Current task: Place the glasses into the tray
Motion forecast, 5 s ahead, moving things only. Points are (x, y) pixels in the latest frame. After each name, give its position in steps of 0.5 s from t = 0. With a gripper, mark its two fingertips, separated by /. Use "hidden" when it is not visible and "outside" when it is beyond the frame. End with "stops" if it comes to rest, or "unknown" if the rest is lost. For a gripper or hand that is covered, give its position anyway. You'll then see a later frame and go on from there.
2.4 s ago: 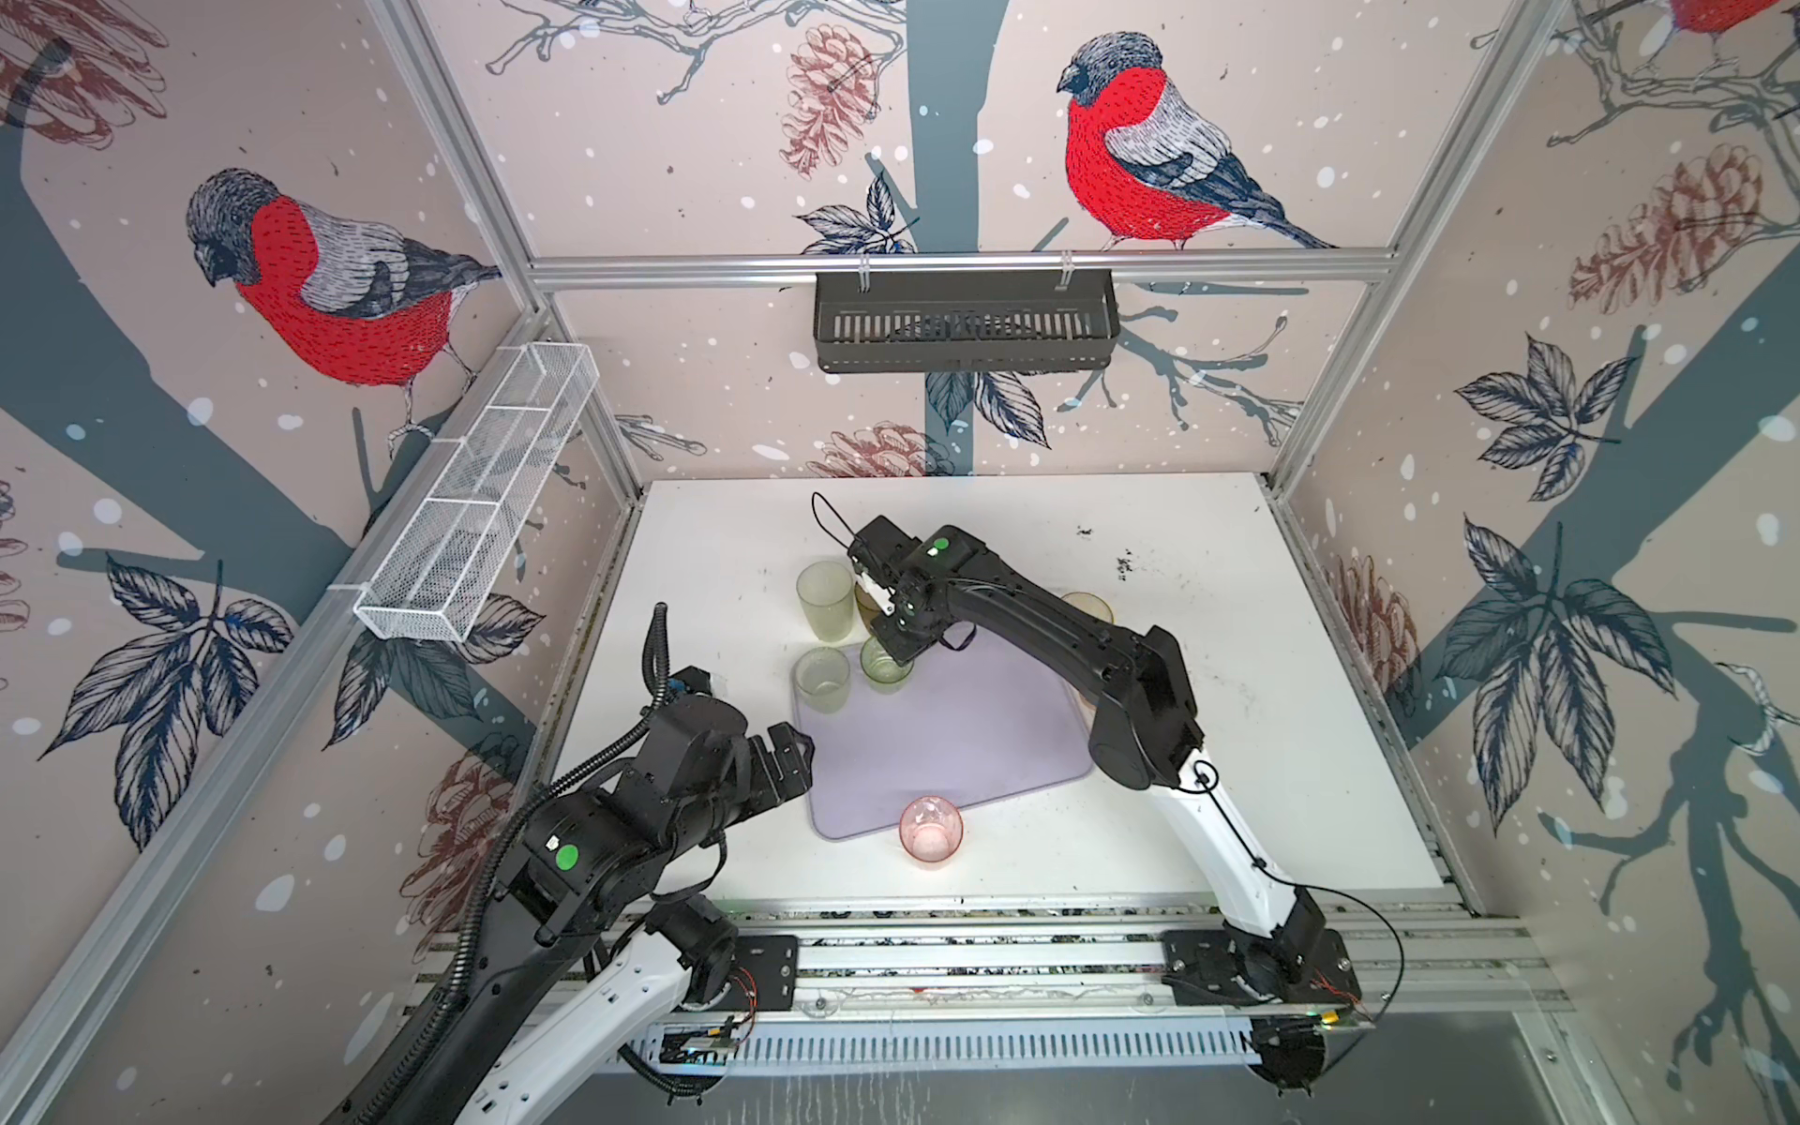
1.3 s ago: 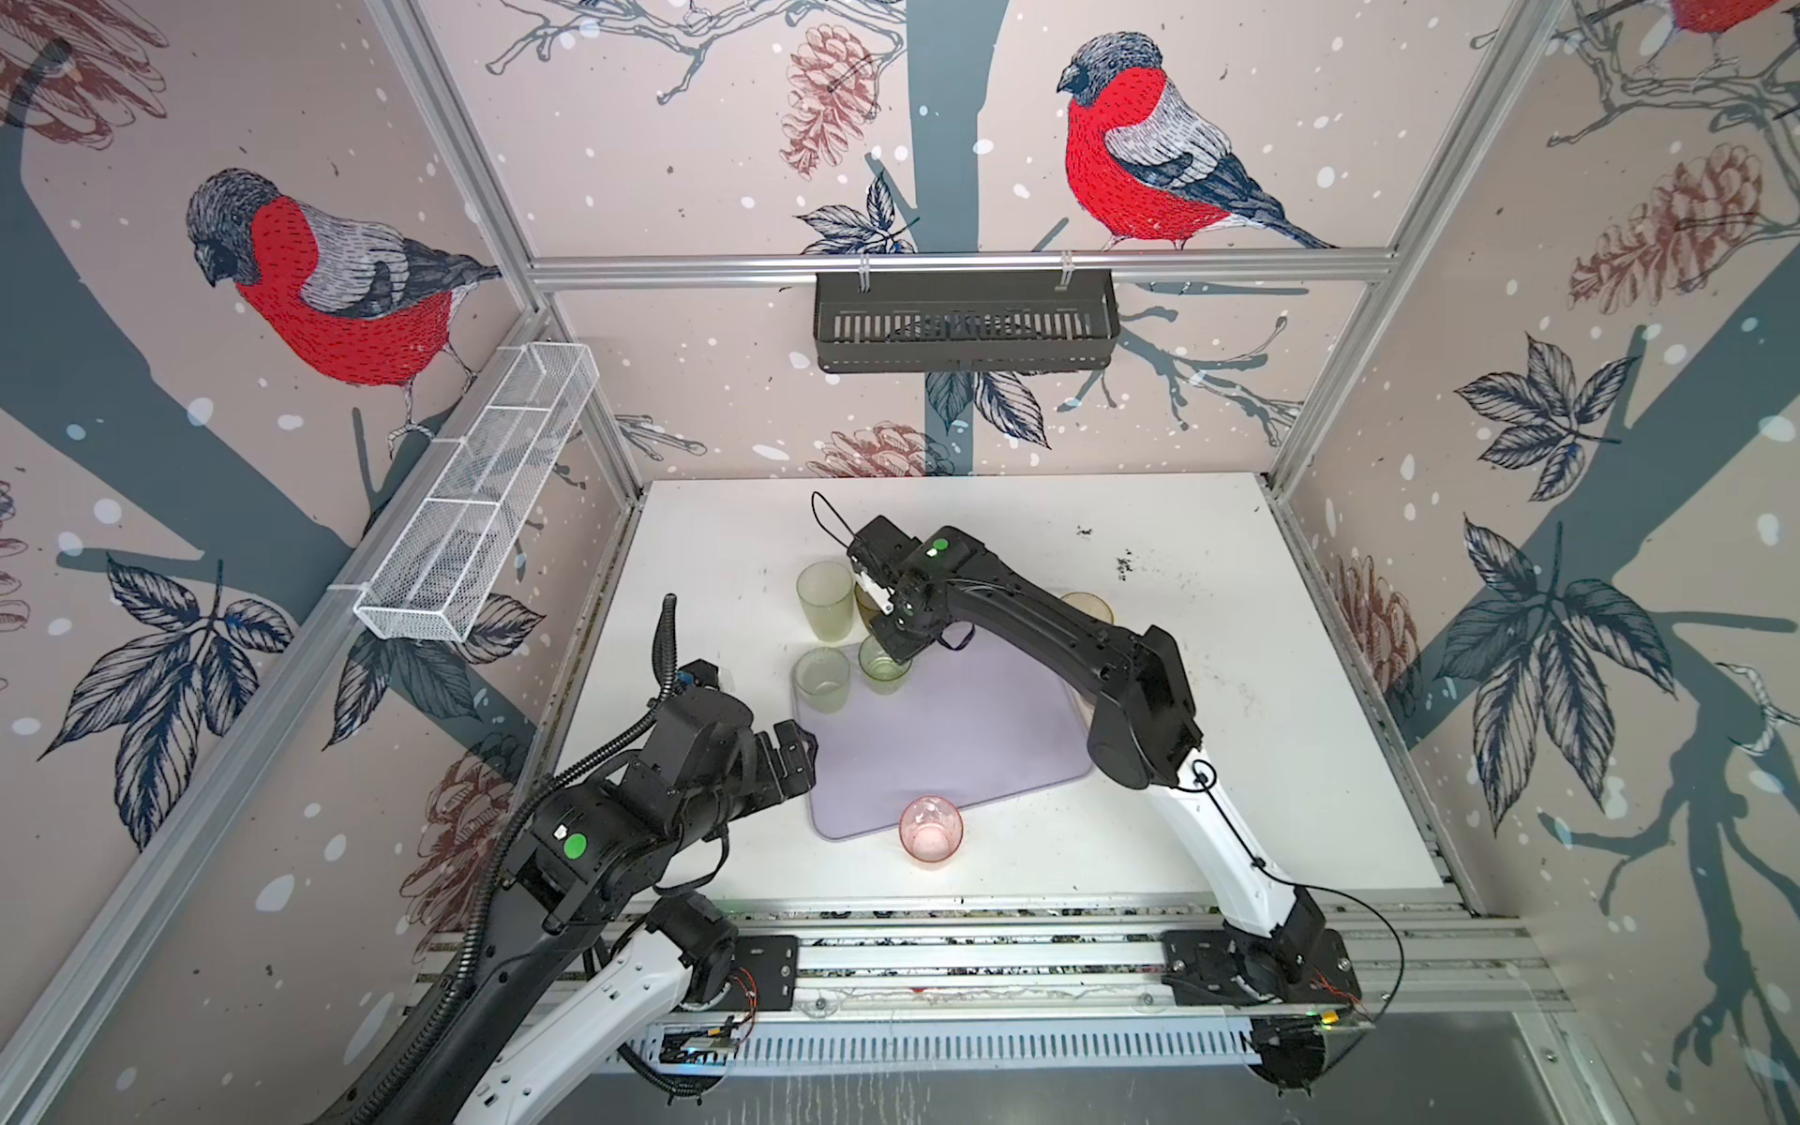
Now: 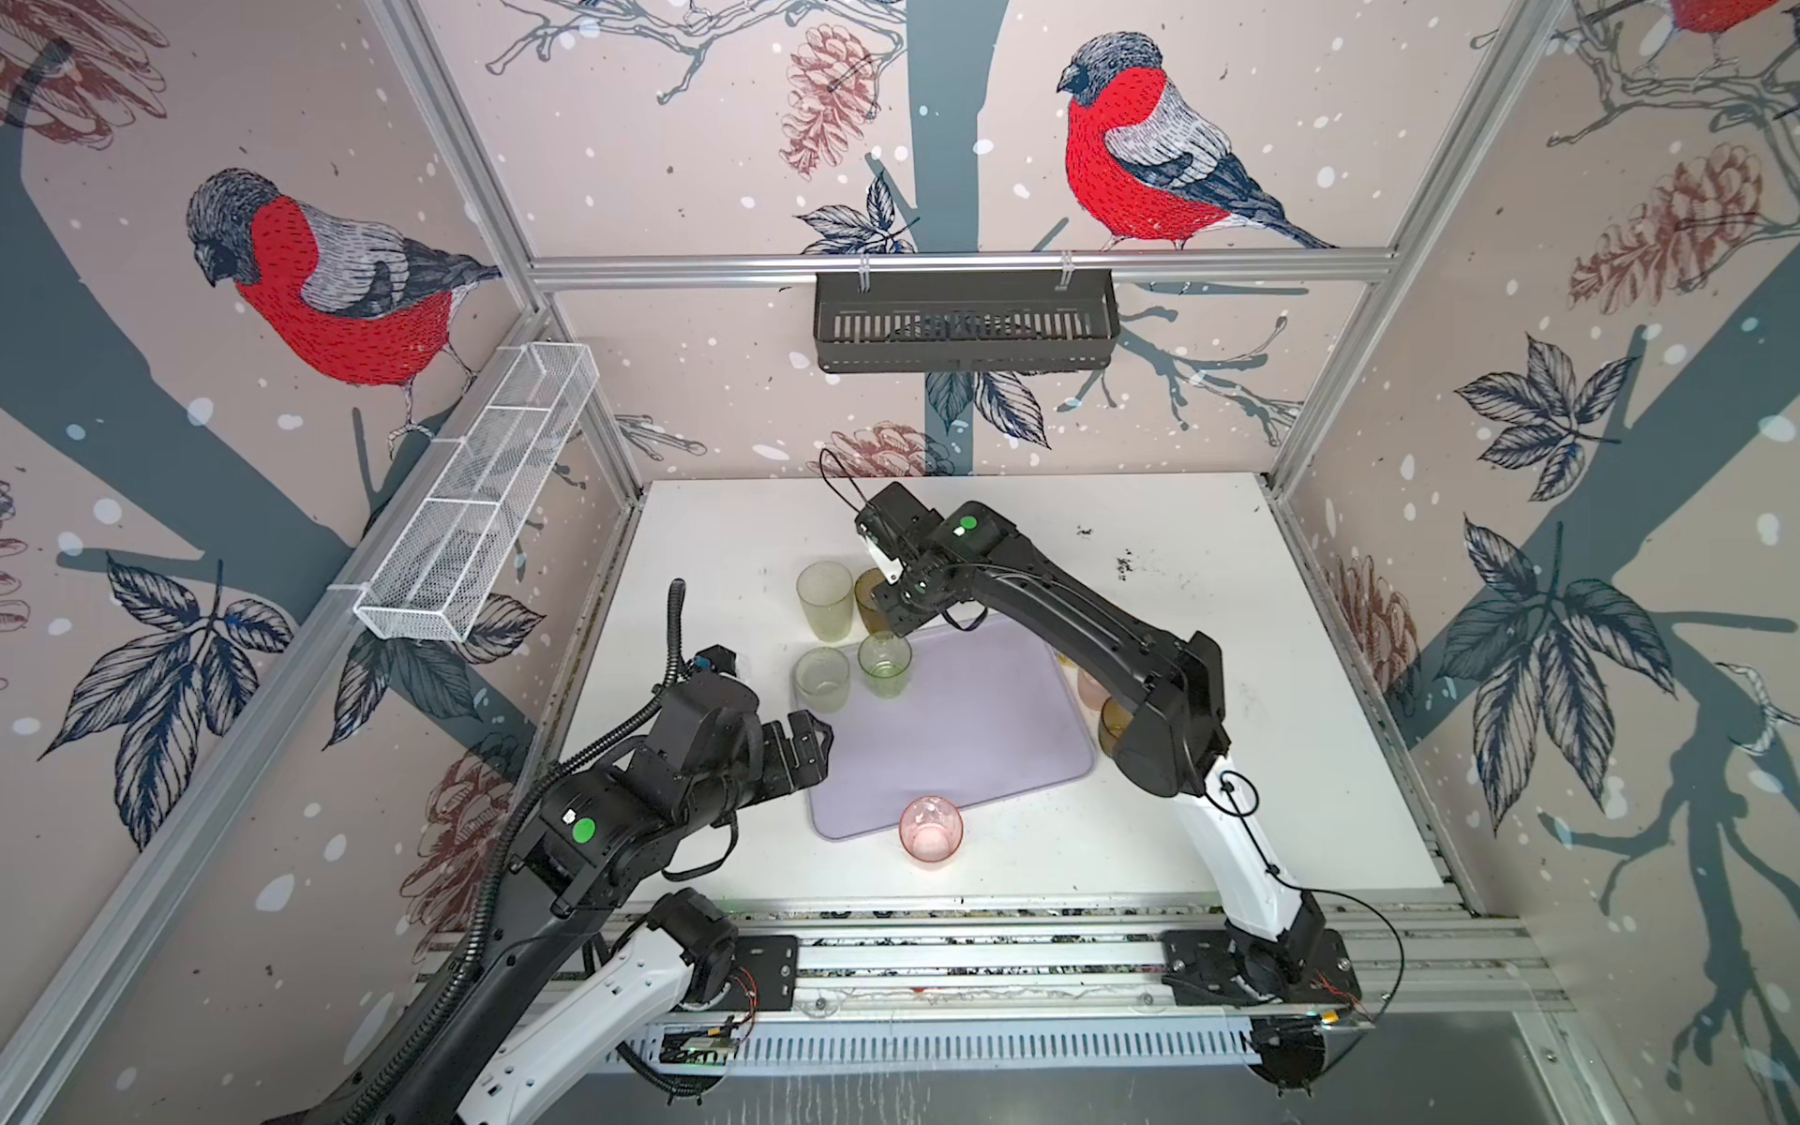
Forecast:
robot's left gripper: (758, 756)/(830, 733) (771, 748)/(842, 733) (776, 736)/(847, 713) (771, 674)/(842, 641) (757, 640)/(824, 609) (761, 608)/(816, 585) (777, 589)/(821, 572) (780, 588)/(819, 575) (788, 592)/(813, 585) stops
robot's right gripper: (887, 620)/(915, 602) (873, 619)/(913, 598) (921, 623)/(970, 595) (950, 626)/(1007, 593) (974, 622)/(1033, 586) (975, 615)/(1033, 579) stops

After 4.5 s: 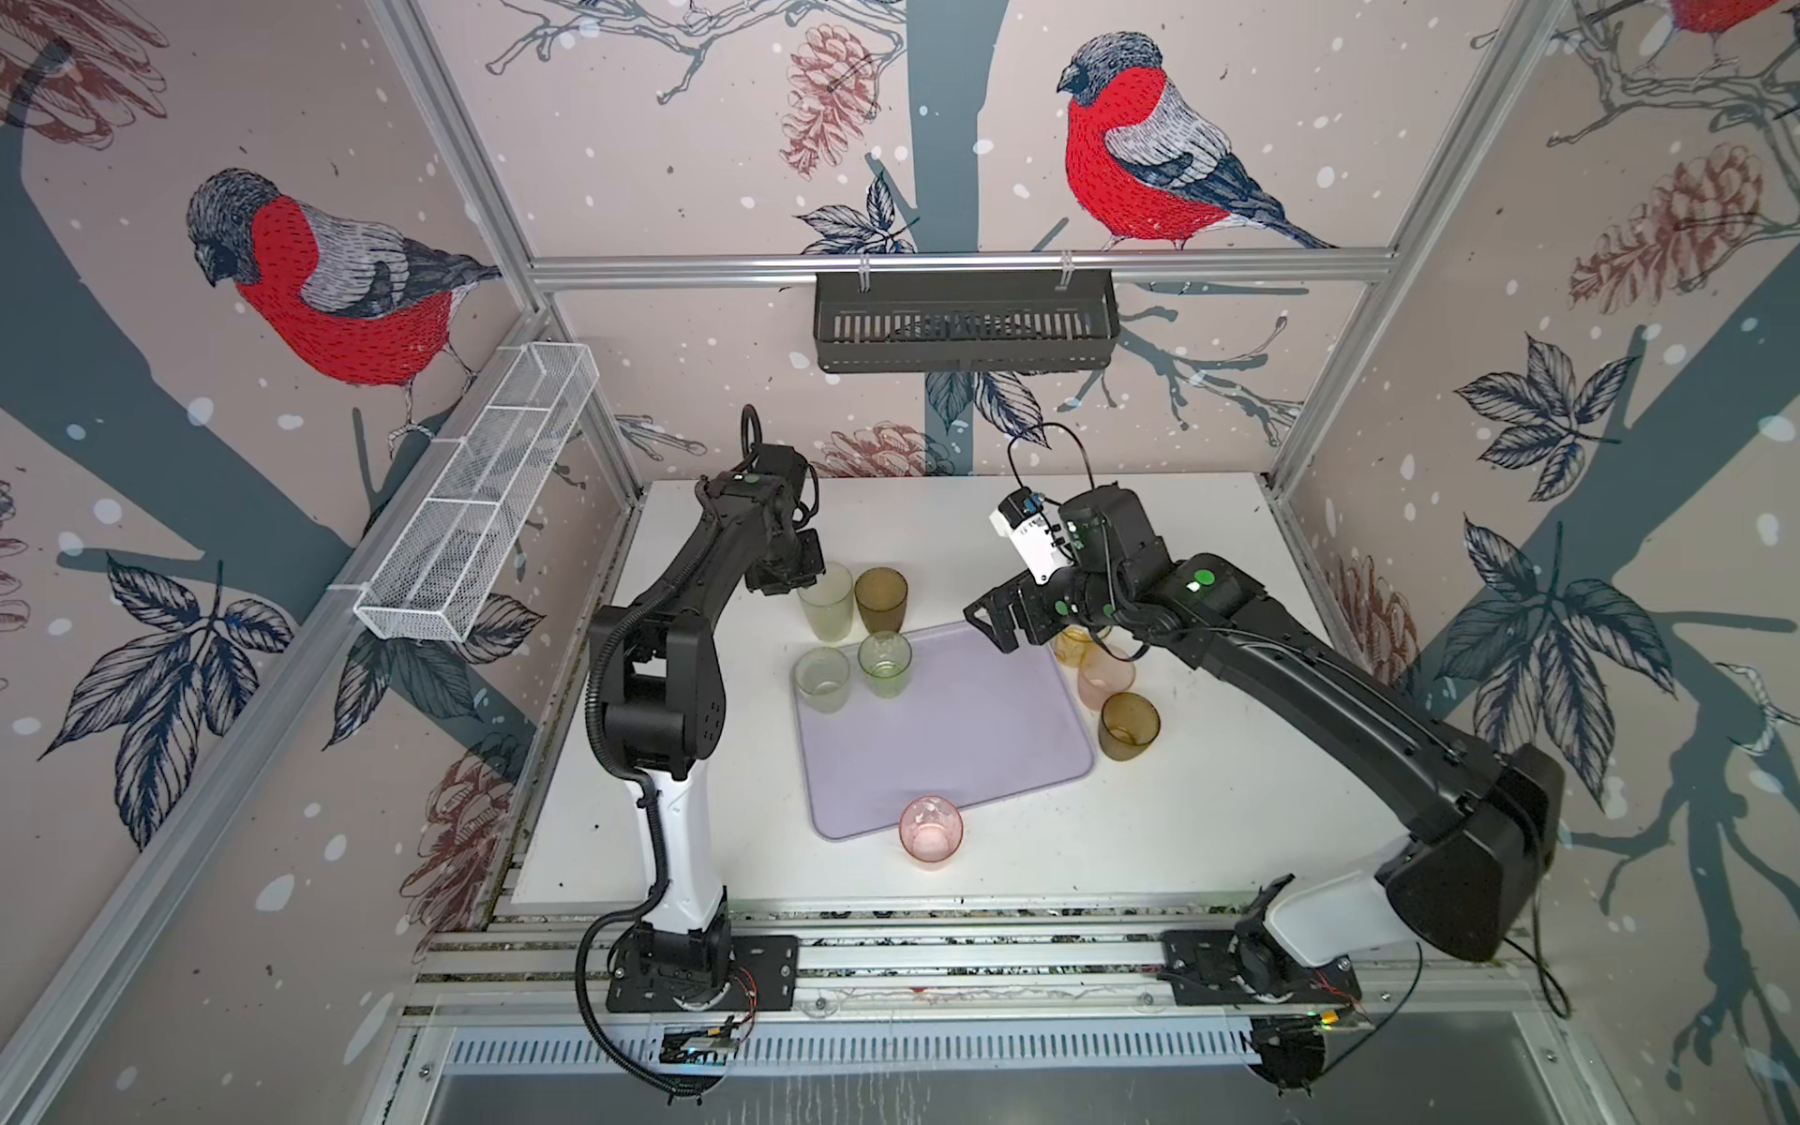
tall pale green glass: (827, 599) (827, 599) (825, 599) (820, 592) (815, 583) (807, 563) (816, 557) (824, 588) (827, 641) (831, 690) (835, 719)
robot's left gripper: (788, 588)/(806, 583) (790, 590)/(803, 588) (793, 590)/(800, 588) (792, 589)/(796, 588) (789, 581)/(791, 580) (775, 554)/(778, 553) (779, 548)/(782, 547) (786, 584)/(790, 583) (788, 642)/(791, 641) (793, 686)/(797, 685) (796, 715)/(800, 714)

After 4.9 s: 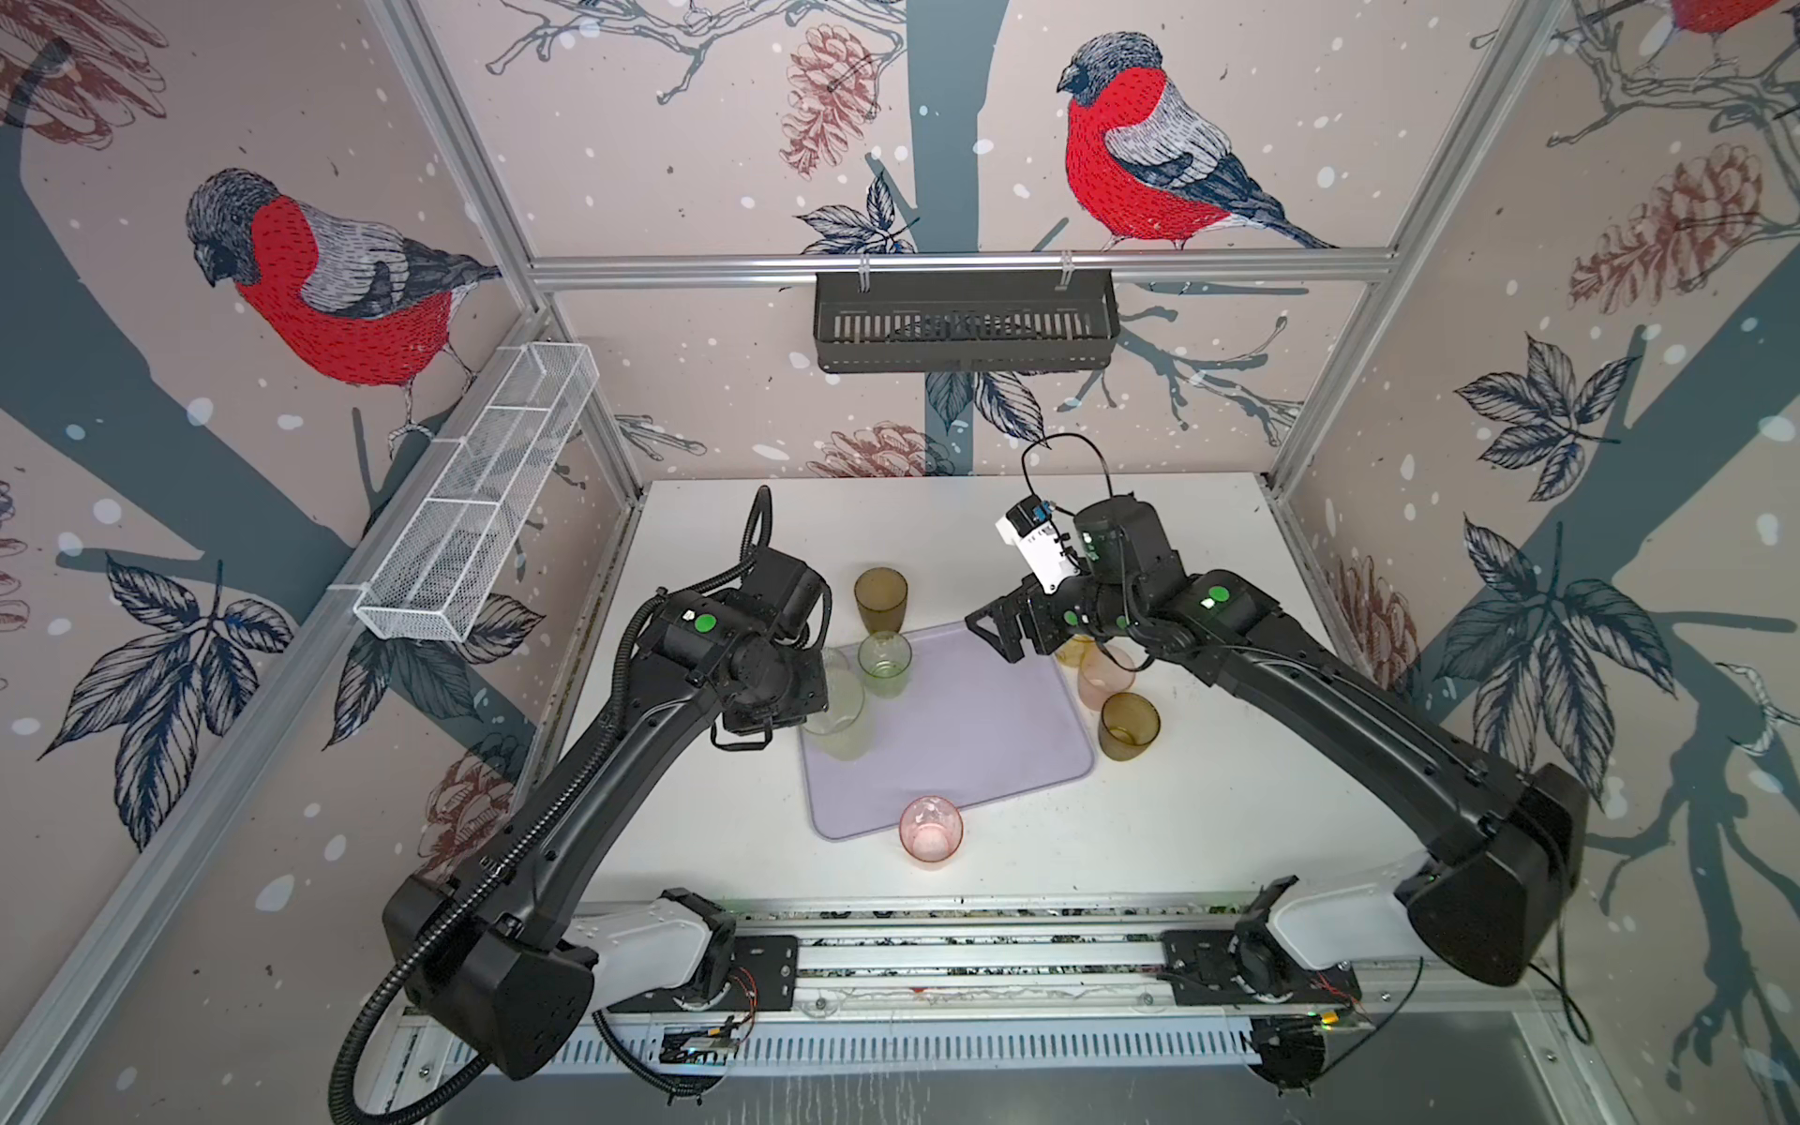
tall pale green glass: (835, 714) (834, 731) (832, 748) stops
robot's left gripper: (797, 709)/(801, 708) (797, 726)/(801, 725) (795, 746)/(799, 745) (796, 749)/(799, 748) (795, 756)/(798, 755) (797, 758)/(801, 757) (798, 755)/(801, 754) (799, 755)/(802, 754) (792, 754)/(811, 750) (781, 746)/(821, 736) (770, 742)/(826, 727)

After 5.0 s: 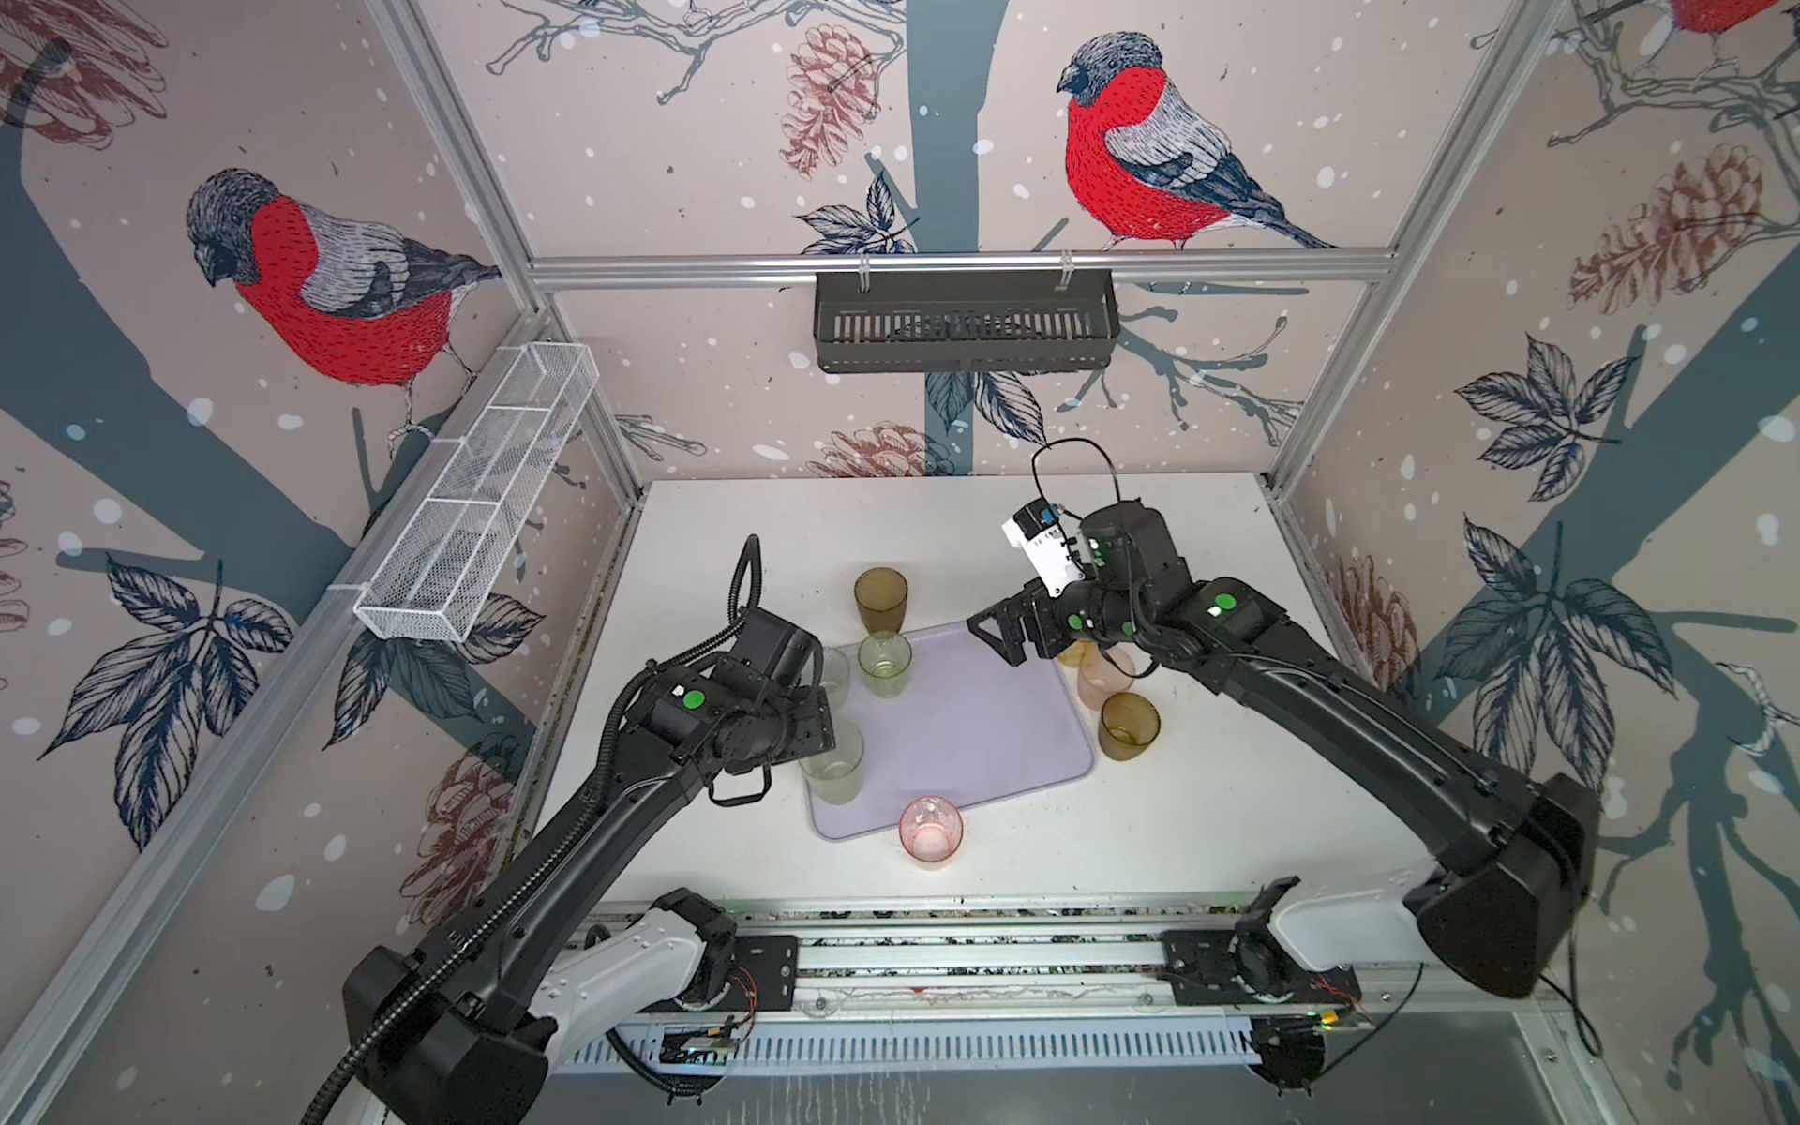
robot's right gripper: (971, 624)/(1024, 591) (968, 622)/(1023, 591) (942, 613)/(1002, 588) (909, 619)/(976, 595) (883, 643)/(953, 619) (896, 691)/(960, 657) (924, 741)/(983, 705) (929, 797)/(977, 754) (934, 825)/(973, 786) (941, 829)/(970, 798) (940, 822)/(961, 801)

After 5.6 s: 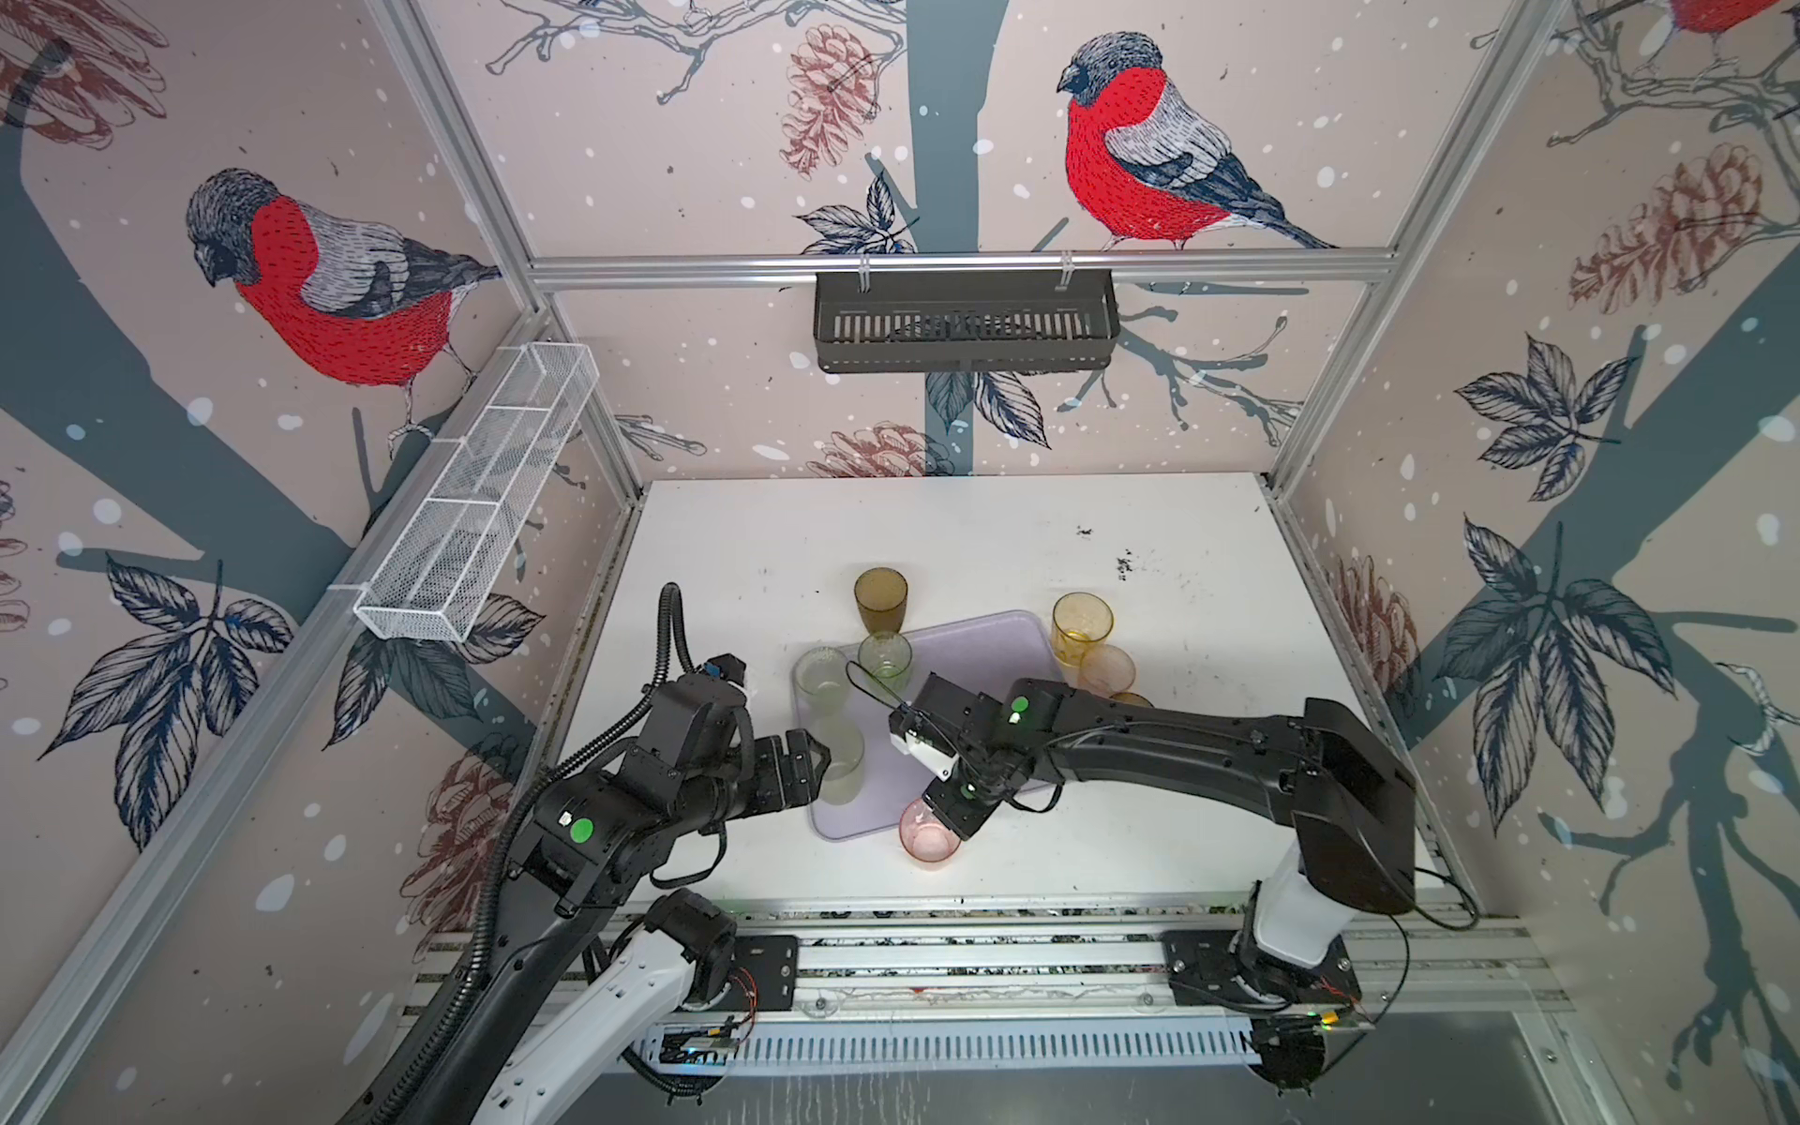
short pink glass: (931, 830) (931, 832) (931, 834) (932, 833) (937, 821) (934, 787) (932, 753) (919, 728) stops
robot's right gripper: (941, 820)/(954, 806) (942, 819)/(951, 809) (943, 819)/(950, 811) (950, 812)/(952, 809) (956, 800)/(958, 798) (953, 773)/(956, 770) (953, 734)/(956, 732) (942, 710)/(944, 708) (927, 701)/(930, 699) stops

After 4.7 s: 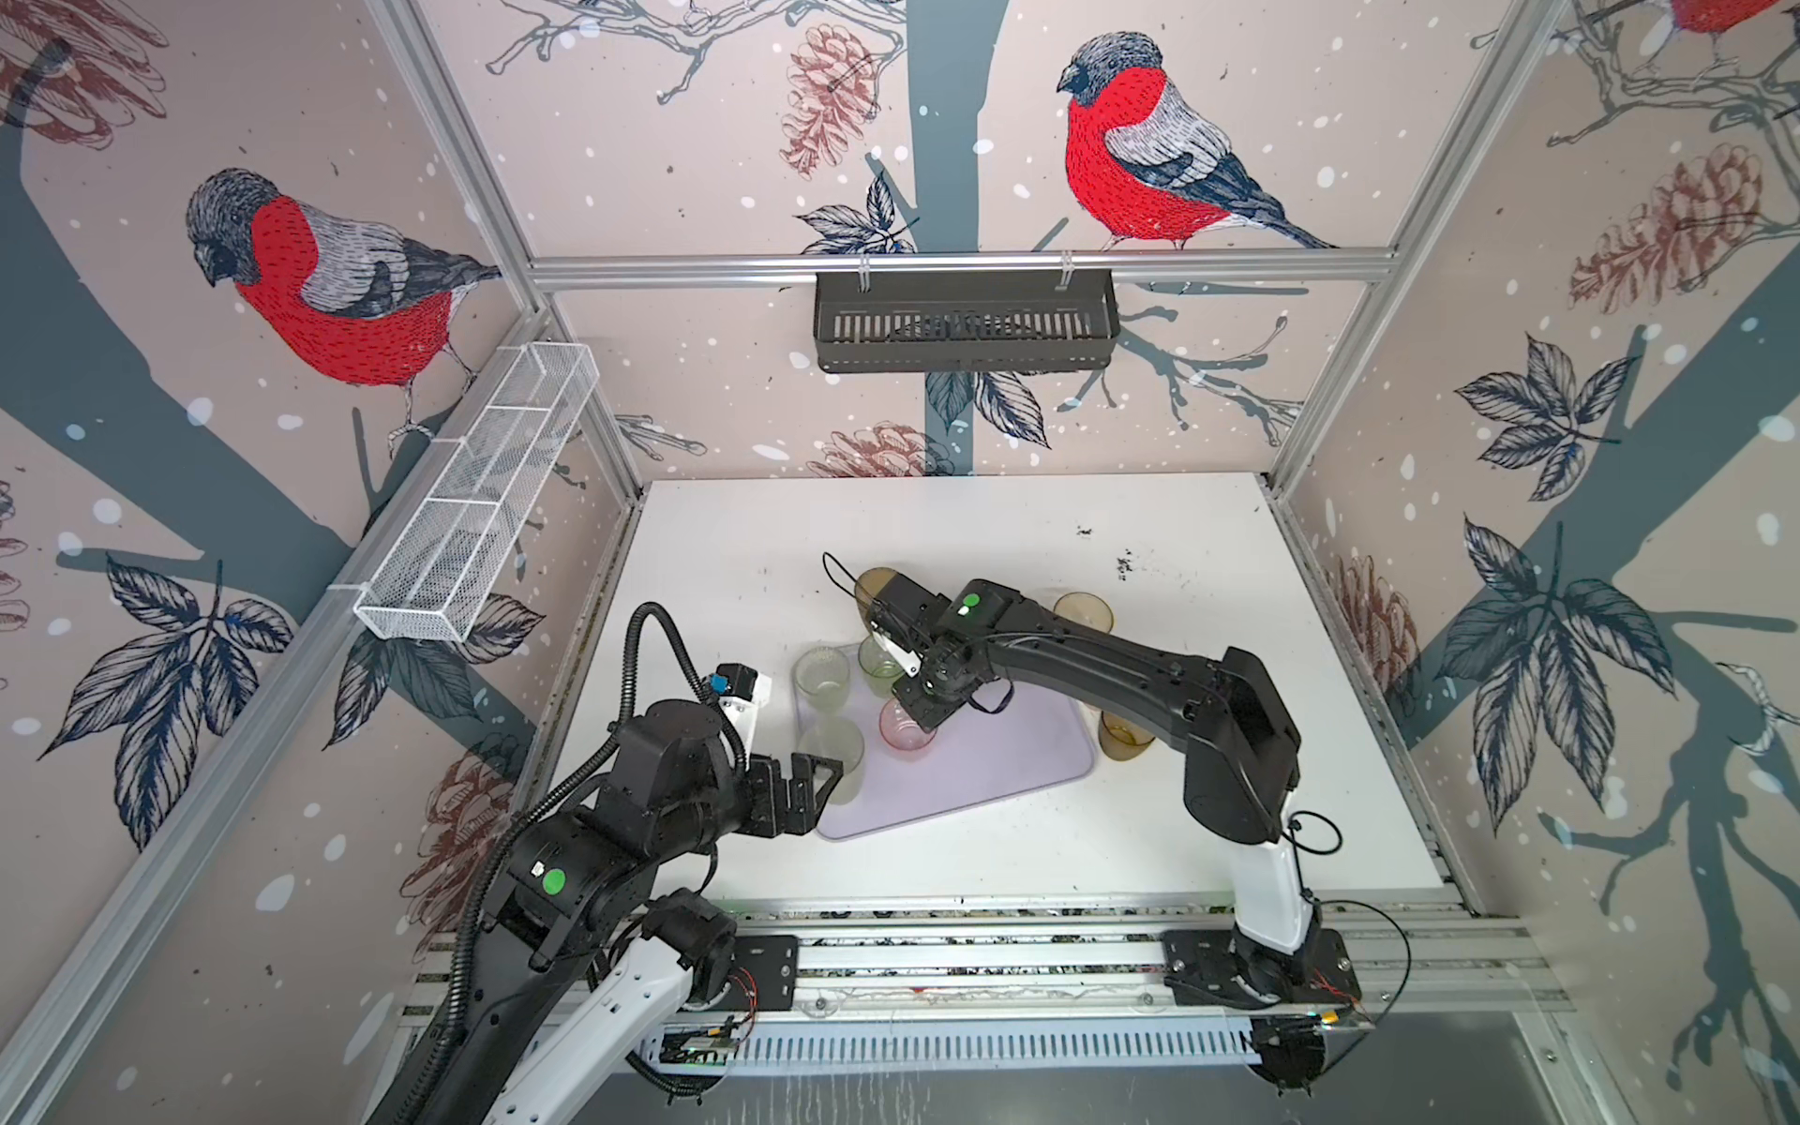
robot's right gripper: (926, 707)/(929, 705) (925, 713)/(927, 711) (924, 717)/(926, 715) (923, 721)/(925, 719) (922, 723)/(924, 721) (921, 723)/(924, 721) (912, 729)/(926, 719) (904, 710)/(925, 696) (908, 670)/(935, 654) (907, 652)/(939, 634) (909, 629)/(946, 610)

